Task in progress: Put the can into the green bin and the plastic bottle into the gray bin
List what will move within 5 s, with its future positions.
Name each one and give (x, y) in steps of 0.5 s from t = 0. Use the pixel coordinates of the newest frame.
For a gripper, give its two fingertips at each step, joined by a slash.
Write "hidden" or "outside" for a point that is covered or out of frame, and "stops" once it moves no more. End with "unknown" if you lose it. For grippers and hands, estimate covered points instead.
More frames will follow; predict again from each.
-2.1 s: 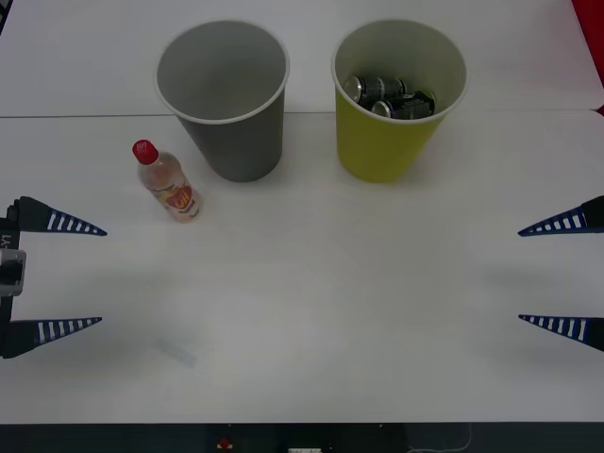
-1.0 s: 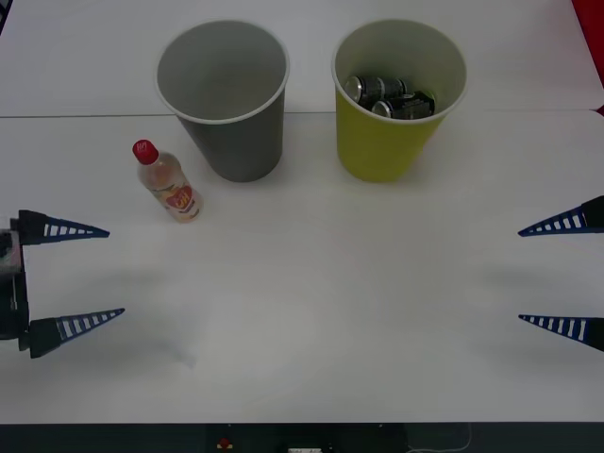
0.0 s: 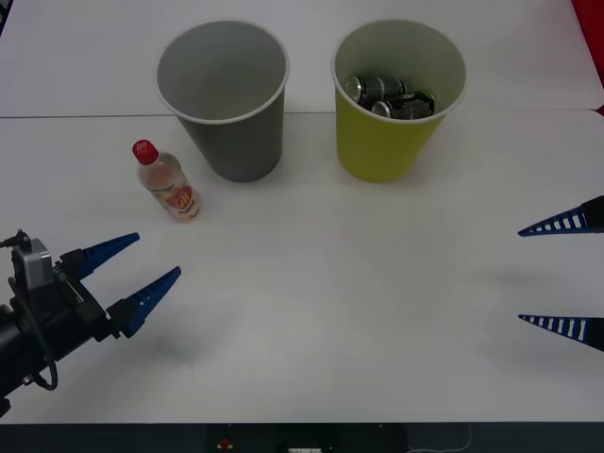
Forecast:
plastic bottle with red cap: (169, 183) (169, 183) (169, 183) (169, 183) (169, 183) (168, 183) (166, 182) (167, 178) (166, 185) (147, 200) (122, 170)
robot's left gripper: (174, 272)/(136, 239) (161, 237)/(119, 231) (161, 229)/(117, 230) (180, 218)/(134, 216) (186, 203)/(137, 197) (196, 189)/(148, 181) (193, 182)/(155, 177) (183, 181)/(172, 179) (182, 188)/(172, 186) (168, 209)/(159, 205) (144, 195)/(137, 191)

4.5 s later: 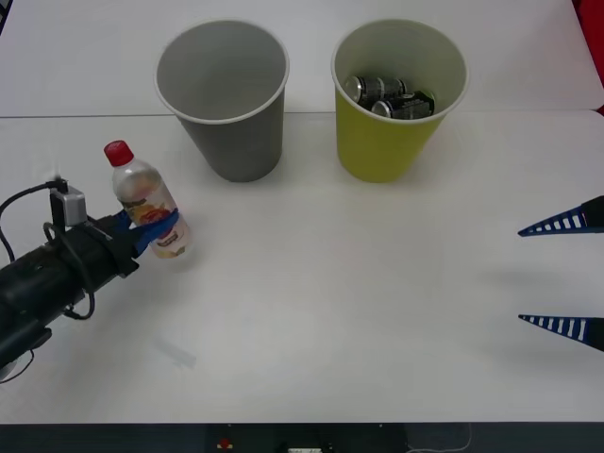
plastic bottle with red cap: (149, 202) (124, 172) (98, 142) (100, 58) (138, 8) (167, 45) (197, 82) (226, 116) (247, 107) (246, 106) (237, 107)
robot's left gripper: (169, 209)/(161, 205) (147, 196)/(139, 193) (120, 157)/(112, 154) (121, 75)/(111, 71) (155, 24)/(144, 19) (208, 13)/(197, 8) (235, 24)/(197, 5) (219, 46)/(176, 19) (175, 138)/(141, 88) (129, 238)/(113, 169) (103, 311)/(99, 235)

